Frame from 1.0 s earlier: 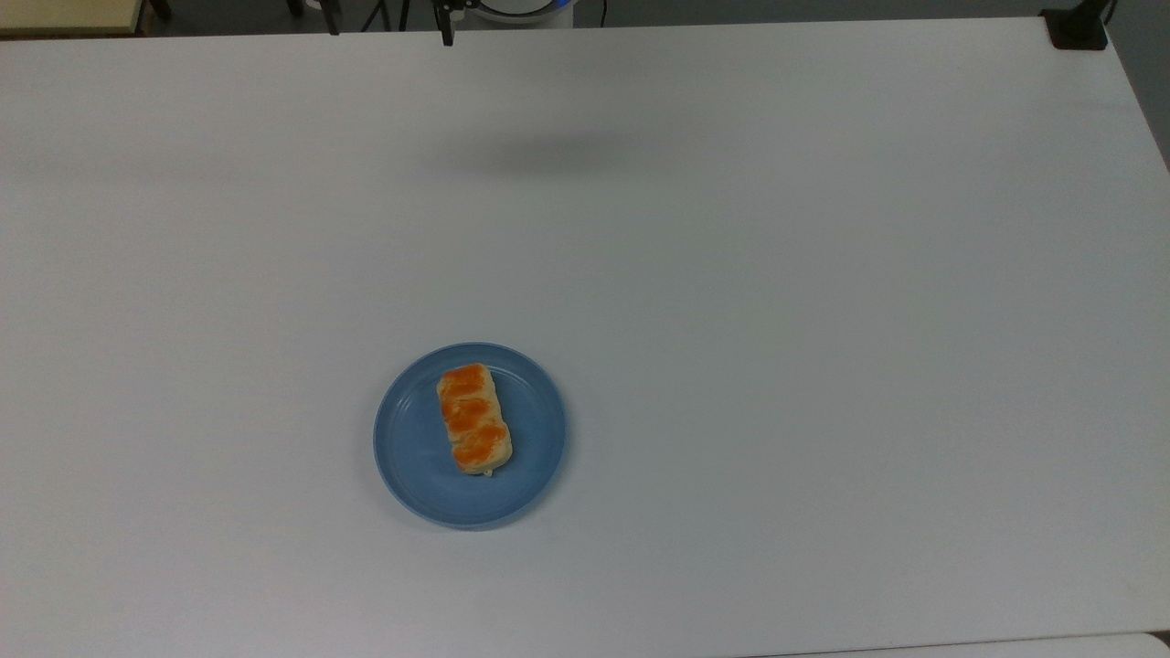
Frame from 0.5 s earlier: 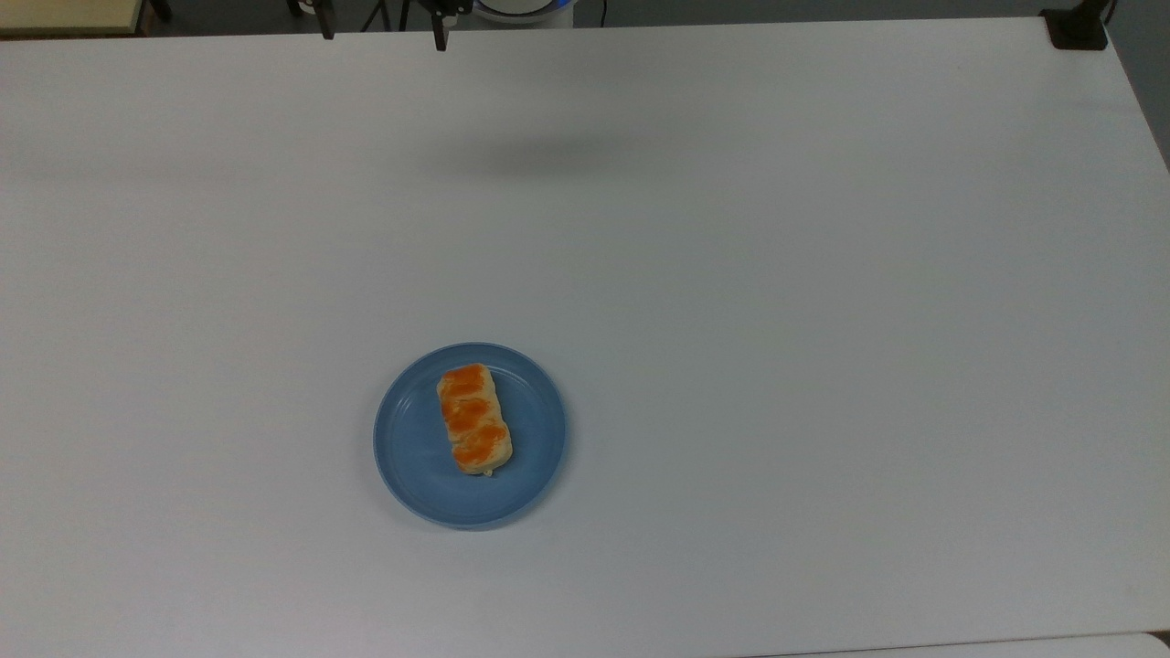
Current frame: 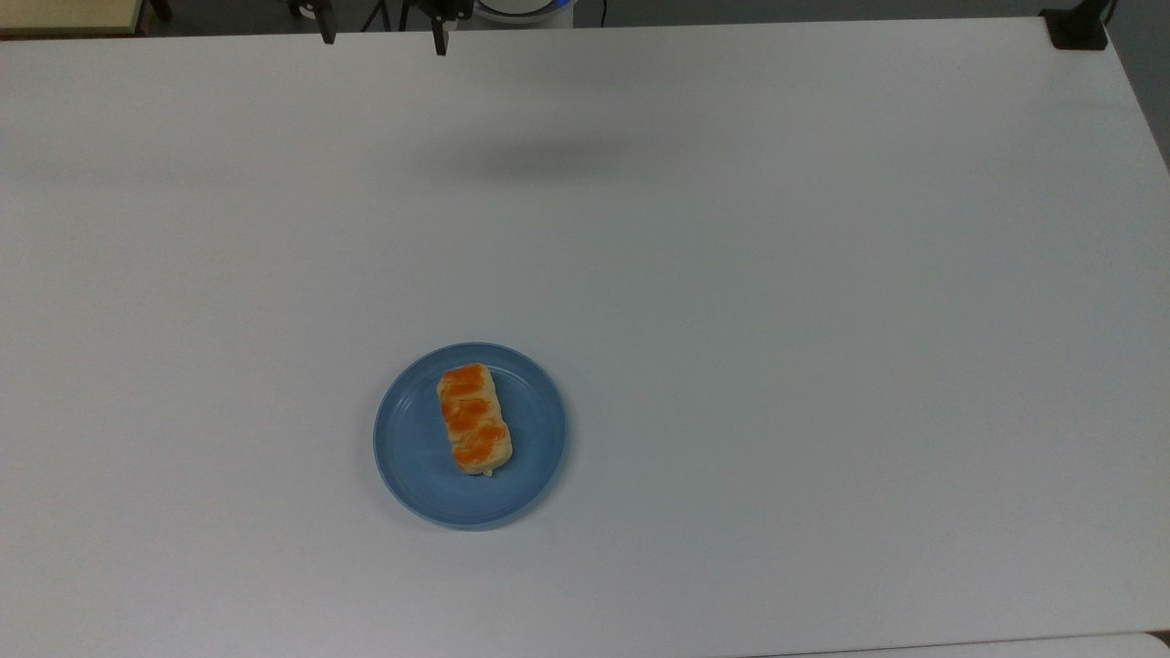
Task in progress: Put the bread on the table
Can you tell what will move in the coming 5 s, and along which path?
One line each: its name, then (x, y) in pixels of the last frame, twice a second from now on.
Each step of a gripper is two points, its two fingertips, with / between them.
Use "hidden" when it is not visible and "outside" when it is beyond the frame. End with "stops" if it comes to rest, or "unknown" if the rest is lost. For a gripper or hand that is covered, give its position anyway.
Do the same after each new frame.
toasted bread roll: (473, 419) (473, 419) (473, 419) (476, 421) (480, 427) (493, 416) (628, 361) (736, 332) stops
gripper: (336, 37)/(439, 48) (326, 153)/(426, 164) (384, 310)/(475, 318) (422, 379)/(507, 387) (448, 403)/(508, 408) (464, 399)/(492, 402) (604, 335)/(631, 337) (724, 306)/(749, 310) (718, 310)/(753, 315) (696, 303)/(773, 313) (623, 256)/(705, 282)

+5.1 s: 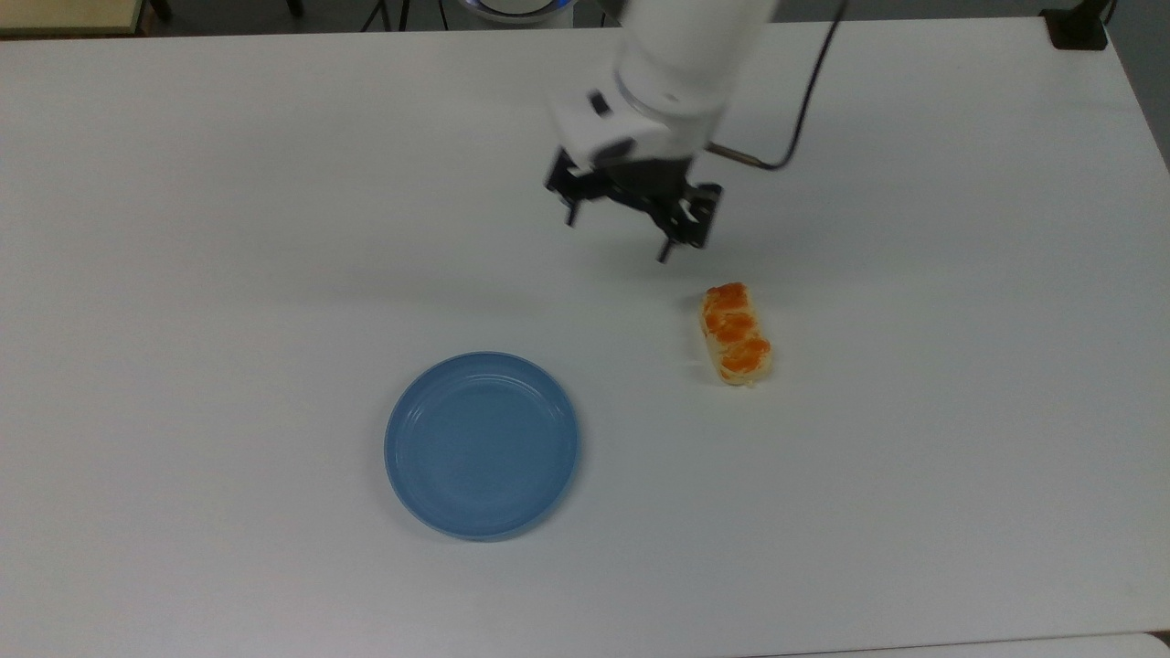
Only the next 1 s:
gripper: (574, 218)/(659, 253) (397, 61)/(496, 90) (301, 14)/(406, 28)

